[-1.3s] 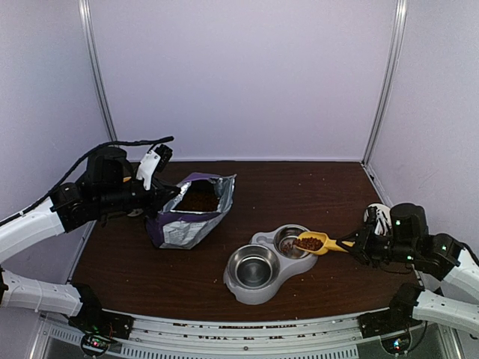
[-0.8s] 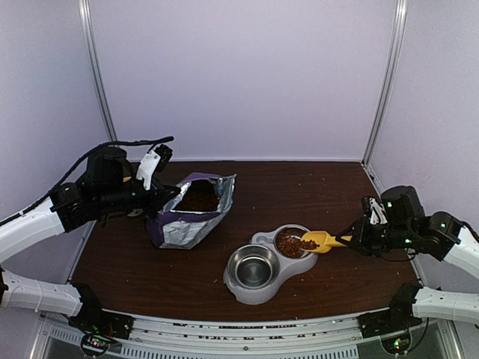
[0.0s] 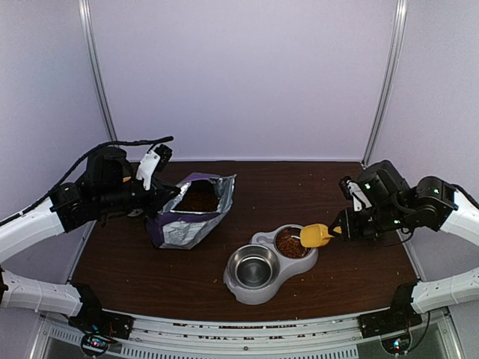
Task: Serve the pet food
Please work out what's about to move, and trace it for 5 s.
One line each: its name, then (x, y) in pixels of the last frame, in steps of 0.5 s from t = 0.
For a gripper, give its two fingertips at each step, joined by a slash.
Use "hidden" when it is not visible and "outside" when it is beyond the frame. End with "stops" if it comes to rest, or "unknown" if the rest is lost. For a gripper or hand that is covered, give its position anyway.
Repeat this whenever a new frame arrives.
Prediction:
yellow plastic scoop: (318, 235) (286, 224) (254, 214) (222, 204) hidden hidden hidden hidden hidden (188, 217) (190, 214)
left gripper: (180, 189)/(178, 192) (183, 192)/(181, 195) (185, 194)/(183, 197) (188, 197)/(186, 200) (187, 196)/(185, 199) (189, 199)/(186, 202) (190, 198)/(187, 201) (191, 199)/(189, 202) (192, 200)/(190, 203) (192, 199)/(190, 202) (190, 197)/(188, 200)
right gripper: (329, 228)/(329, 233) (297, 218)/(296, 223) (265, 207)/(264, 213) (233, 197)/(231, 203) (198, 210)/(198, 215) (189, 217)/(189, 222) (196, 211)/(197, 216) (194, 212)/(195, 217) (191, 212)/(193, 218) (188, 212)/(189, 217) (194, 208)/(195, 212)

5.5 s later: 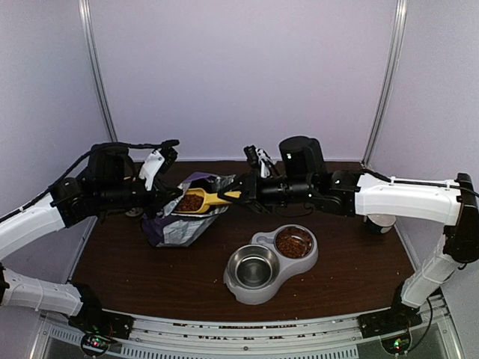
yellow plastic scoop: (200, 200) (212, 195) (223, 192) (224, 191) (227, 182) (230, 177) (233, 177) (243, 176) (261, 175) (280, 176) (304, 186)
right gripper: (218, 193)/(218, 197) (234, 189)/(234, 192) (248, 187)/(248, 190) (252, 186)/(252, 190) (256, 180)/(256, 183) (259, 176)/(259, 180) (262, 177)/(261, 181) (272, 177)/(271, 180) (289, 178)/(288, 182) (307, 181)/(305, 185) (330, 193)/(328, 196)

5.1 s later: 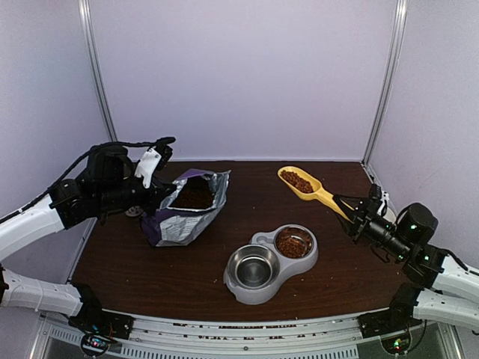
yellow plastic scoop: (309, 188) (317, 207) (322, 224) (322, 236) (323, 242) (325, 241) (327, 238) (325, 235) (322, 228) (313, 212) (304, 196)
right gripper: (335, 195)/(332, 199) (342, 214)/(340, 217) (343, 228)/(341, 232) (343, 238)/(341, 242) (343, 241)/(342, 245) (344, 239)/(343, 243) (343, 234)/(343, 238) (342, 231)/(341, 234) (339, 223)/(339, 227) (333, 207)/(333, 212) (328, 192)/(327, 198)

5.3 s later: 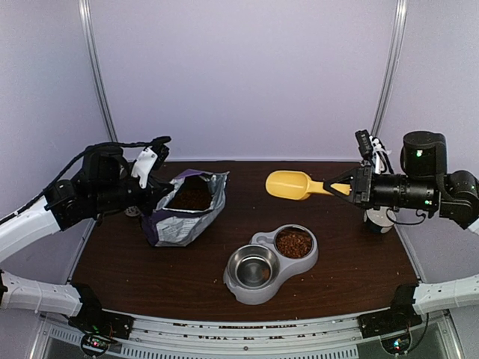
yellow plastic scoop: (298, 185) (239, 190) (218, 207) hidden hidden hidden hidden (198, 221) (192, 221) (190, 218) (206, 212)
left gripper: (174, 186)/(172, 189) (174, 188)/(171, 191) (178, 191)/(176, 194) (185, 197)/(183, 200) (193, 202)/(191, 205) (194, 203)/(192, 206) (195, 203)/(193, 206) (196, 204)/(194, 207) (195, 203)/(192, 206) (191, 201)/(188, 204) (189, 200)/(186, 203)
right gripper: (324, 182)/(323, 188) (267, 185)/(267, 191) (231, 200)/(230, 206) (217, 206)/(217, 212) (203, 212)/(204, 217) (203, 212)/(204, 218) (203, 212)/(205, 218) (201, 213)/(204, 219) (195, 212)/(197, 218) (198, 210)/(199, 215) (224, 205)/(224, 209)

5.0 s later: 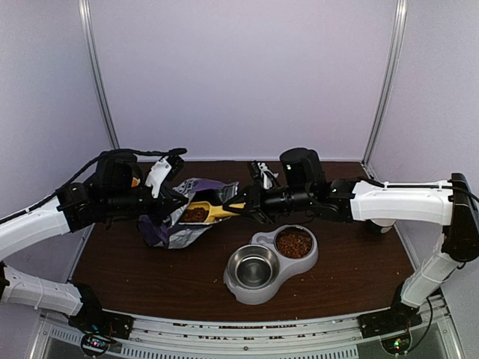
yellow plastic scoop: (205, 212) (218, 209) (228, 207) (235, 203) (239, 191) (243, 181) (257, 184) (277, 206) (284, 238) (287, 256) (291, 258)
right gripper: (223, 205)/(223, 209) (242, 203)/(242, 207) (255, 202)/(255, 206) (265, 200)/(264, 205) (272, 191)/(271, 195) (277, 183)/(276, 188) (290, 187)/(290, 192) (309, 209)/(308, 213) (315, 236)/(315, 241) (316, 249)/(316, 254) (318, 249)/(318, 254)

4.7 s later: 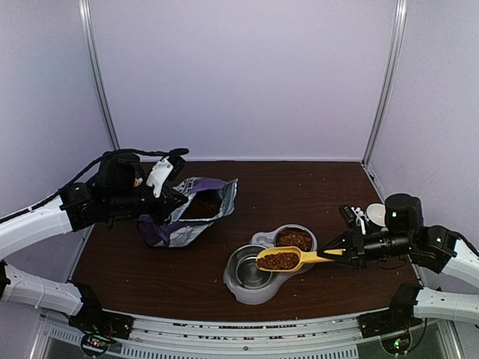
yellow plastic scoop: (289, 259) (292, 257) (292, 255) (292, 251) (289, 253) (283, 245) (259, 216) (235, 211) hidden hidden (217, 210)
purple and silver pet food bag: (188, 212) (187, 211) (187, 211) (187, 211) (187, 211) (187, 212) (191, 221) stops
left gripper: (189, 199)/(186, 202) (187, 198)/(185, 201) (187, 197)/(185, 200) (186, 197)/(184, 200) (186, 197)/(184, 200) (188, 199)/(186, 202) (191, 212)/(189, 215) (193, 216)/(191, 219) (196, 217)/(194, 220) (198, 219)/(196, 222) (196, 213)/(194, 216)
right gripper: (317, 251)/(317, 255) (318, 248)/(319, 252) (316, 244)/(317, 249) (312, 239)/(313, 244) (308, 239)/(309, 244) (303, 234)/(305, 240) (287, 207)/(288, 213) (250, 203)/(250, 210) (218, 215)/(219, 221) (203, 222)/(205, 228) (220, 204)/(222, 210)

